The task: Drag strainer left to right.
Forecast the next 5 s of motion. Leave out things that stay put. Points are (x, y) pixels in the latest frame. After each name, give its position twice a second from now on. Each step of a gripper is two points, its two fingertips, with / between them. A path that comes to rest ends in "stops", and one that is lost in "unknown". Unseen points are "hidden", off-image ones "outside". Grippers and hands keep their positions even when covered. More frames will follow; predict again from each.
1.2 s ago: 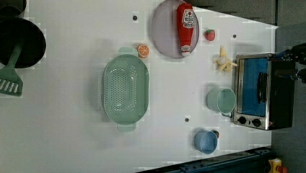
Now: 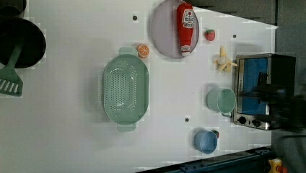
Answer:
green oval strainer: (125, 89) (125, 89) (125, 89) (127, 90) (132, 92) (133, 92) (150, 91) (168, 88) (185, 88) (198, 89) (200, 88)
black robot gripper: (239, 94)/(254, 118) (162, 99)/(177, 120) (130, 98)/(139, 122) (130, 90)/(135, 114) (138, 79)/(141, 102) (140, 80)/(142, 103) (156, 82)/(157, 103) (172, 81)/(174, 101) (187, 81)/(189, 101) (200, 81)/(201, 100) (205, 80)/(208, 99)

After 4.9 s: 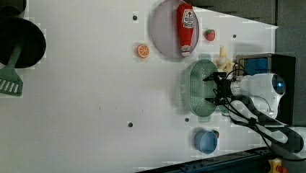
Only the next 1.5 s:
black robot gripper: (203, 80)/(205, 99) (212, 81)/(221, 99) (253, 88)/(264, 105) (289, 94)/(302, 111)

